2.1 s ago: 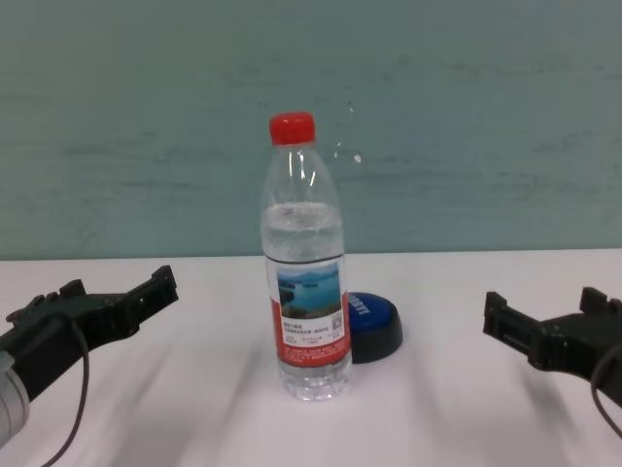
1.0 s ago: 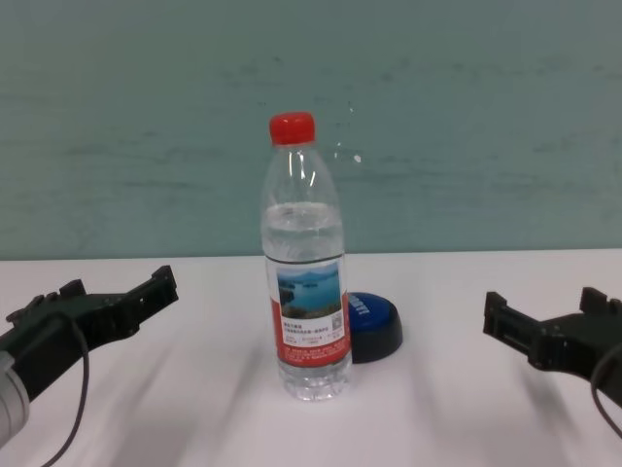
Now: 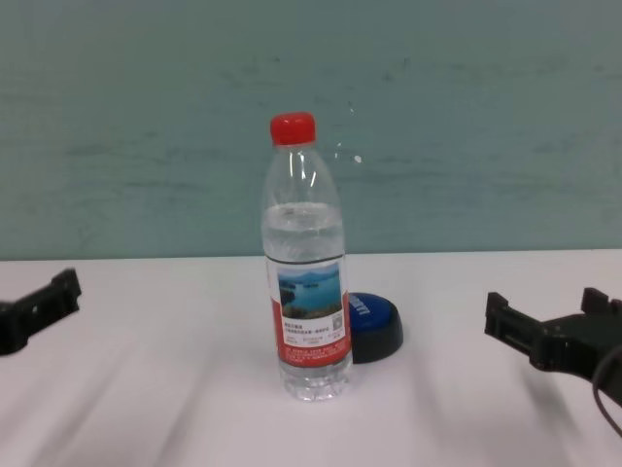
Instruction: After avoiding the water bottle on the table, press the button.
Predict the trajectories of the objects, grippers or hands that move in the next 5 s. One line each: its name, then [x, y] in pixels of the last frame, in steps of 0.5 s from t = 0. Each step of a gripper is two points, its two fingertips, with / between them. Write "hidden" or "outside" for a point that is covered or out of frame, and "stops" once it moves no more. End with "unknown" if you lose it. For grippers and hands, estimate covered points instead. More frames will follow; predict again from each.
robot's left gripper: outside/[53, 281] outside/[58, 298] outside/[94, 305] [61, 268]/[156, 298] [125, 265]/[212, 304] [152, 262]/[232, 307] [169, 256]/[246, 299] [174, 254]/[250, 297] [171, 252]/[247, 295] [138, 229]/[213, 275] [96, 192]/[166, 243]

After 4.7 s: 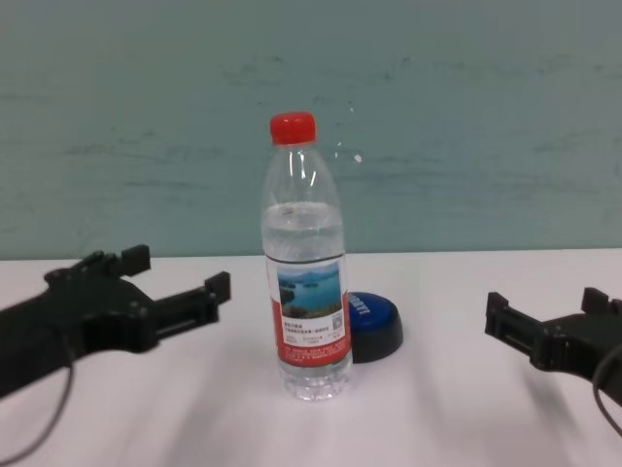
robot's left gripper: [118, 213]/[192, 261] [89, 182]/[157, 233] [77, 167]/[141, 217] [82, 162]/[141, 209] [123, 157]/[176, 202] [163, 151]/[214, 196] [196, 146]/[244, 190] [219, 143]/[266, 186] [209, 143]/[257, 186] [138, 141]/[193, 182] [41, 136]/[109, 176]

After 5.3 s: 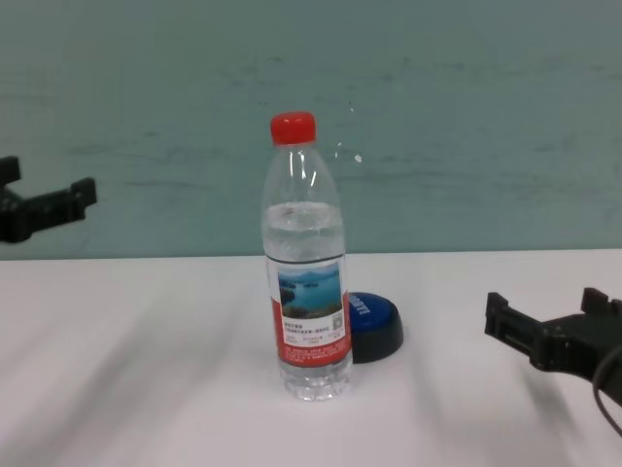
robot's left gripper: outside/[72, 182] outside/[55, 209] [26, 188]/[111, 230] [108, 197]/[189, 241] [156, 197]/[240, 244] [165, 215]/[253, 262] [159, 244]/[247, 292] [143, 272]/[231, 320] [151, 278]/[238, 323] [160, 275]/[247, 318] [158, 273]/[245, 316]

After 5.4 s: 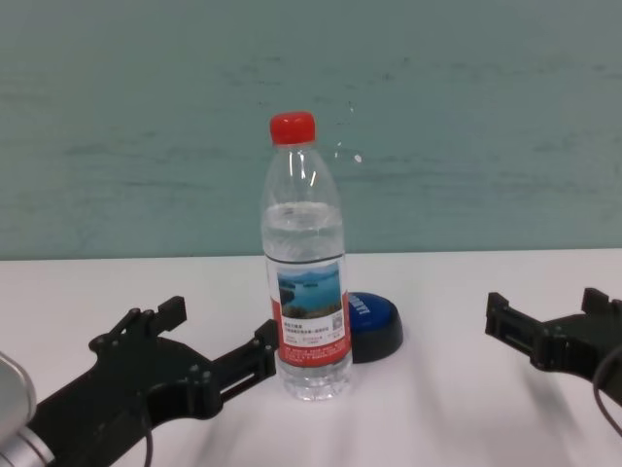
robot's right gripper: [493, 287]/[583, 286] [488, 277]/[579, 274] [486, 237]/[576, 229] [475, 224]/[563, 211] [467, 250]/[553, 235] [453, 254]/[536, 242] [437, 245]/[519, 232] [464, 279]/[546, 257] [496, 290]/[577, 264] [507, 271]/[588, 247] [520, 255]/[602, 237]

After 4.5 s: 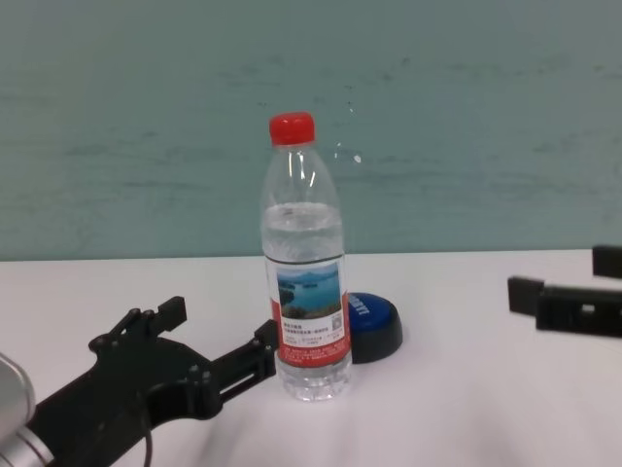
robot's right gripper: [507, 271]/[588, 247] [520, 255]/[602, 237] [534, 248]/[616, 227] [595, 221]/outside [612, 190]/outside [583, 176]/outside [554, 183]/[620, 167] [517, 187]/[581, 173] [484, 192]/[545, 177] [455, 192]/[515, 178] [424, 194]/[483, 179]

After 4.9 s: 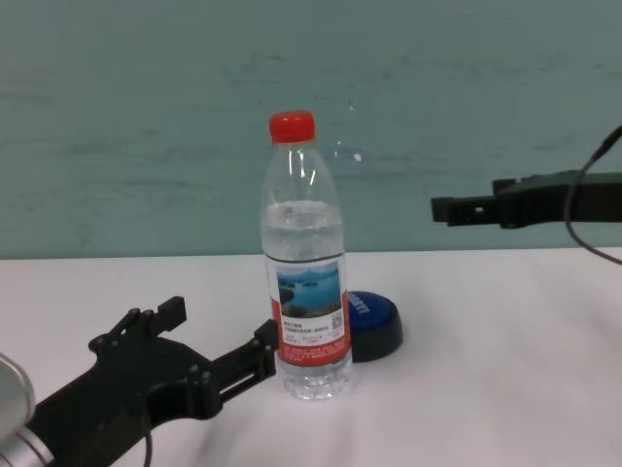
robot's right gripper: [430, 193]/[488, 178] [412, 196]/[470, 181] [411, 202]/[468, 188] [398, 220]/[454, 206] [385, 241]/[440, 226] [385, 262]/[439, 246] [380, 276]/[433, 260] [375, 283]/[429, 267] [373, 291]/[426, 276] [366, 281]/[420, 265] [367, 242]/[422, 226]

